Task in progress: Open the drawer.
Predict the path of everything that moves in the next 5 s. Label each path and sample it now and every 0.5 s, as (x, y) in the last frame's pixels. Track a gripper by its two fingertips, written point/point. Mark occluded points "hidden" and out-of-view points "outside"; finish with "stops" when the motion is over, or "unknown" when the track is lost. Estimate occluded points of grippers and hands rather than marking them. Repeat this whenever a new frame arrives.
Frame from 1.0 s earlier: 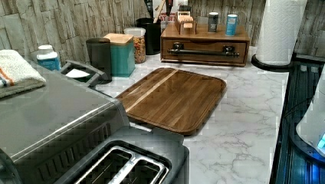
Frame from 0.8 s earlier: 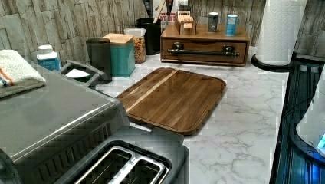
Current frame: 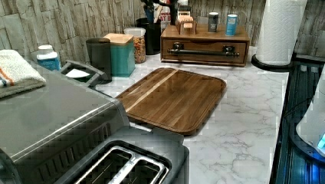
black robot gripper: (151, 21)/(173, 24) (170, 42)/(181, 41) (182, 49)/(203, 31) (192, 52)/(214, 37) (198, 53)/(222, 41) (200, 57)/(227, 47) (203, 56)/(231, 47) (205, 59)/(232, 51) (203, 64)/(230, 55) (204, 66)/(229, 54) (201, 68)/(227, 58)

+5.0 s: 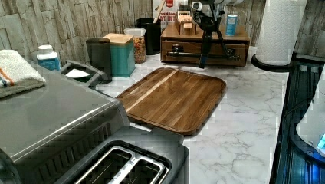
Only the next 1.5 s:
wooden drawer with black bar handle: (204, 50) (204, 55) (204, 61) (205, 62)
black robot gripper: (201, 68)/(227, 58) (198, 77)/(225, 67) (199, 87)/(226, 77) (199, 88)/(225, 78)

